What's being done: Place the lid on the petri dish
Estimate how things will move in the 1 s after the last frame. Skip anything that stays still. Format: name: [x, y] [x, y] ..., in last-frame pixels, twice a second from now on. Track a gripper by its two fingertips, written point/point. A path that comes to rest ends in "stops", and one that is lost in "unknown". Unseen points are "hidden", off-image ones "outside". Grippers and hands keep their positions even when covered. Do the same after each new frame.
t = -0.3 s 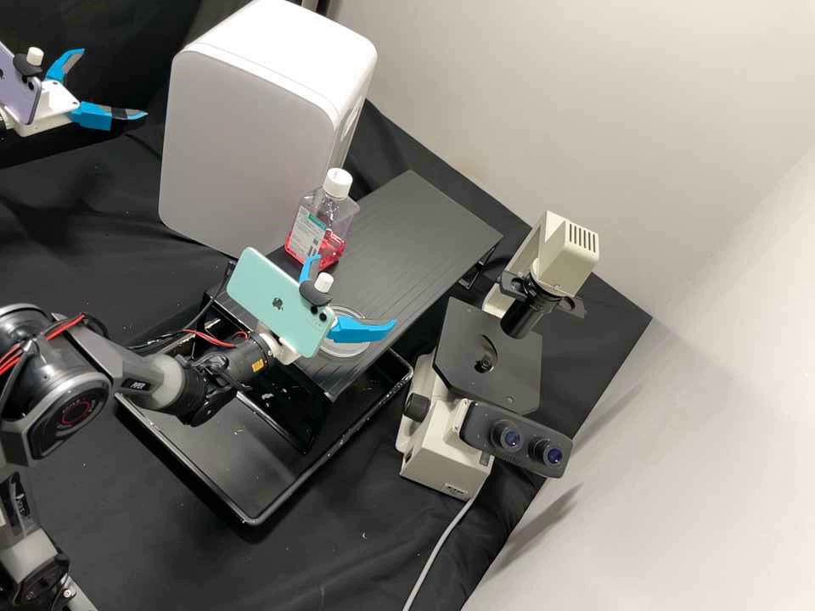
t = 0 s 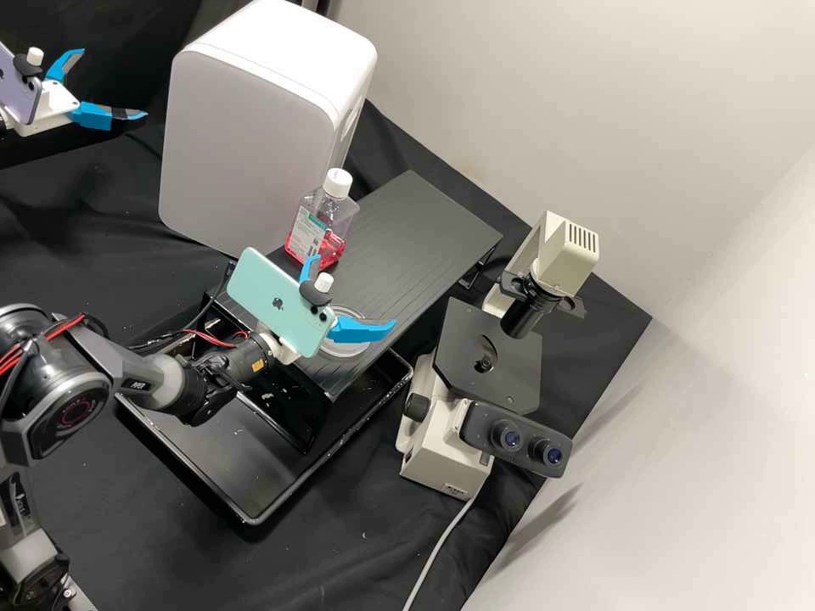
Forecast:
left gripper: [85, 50]/[148, 113] [100, 60]/[160, 125] [127, 122]/[159, 198]

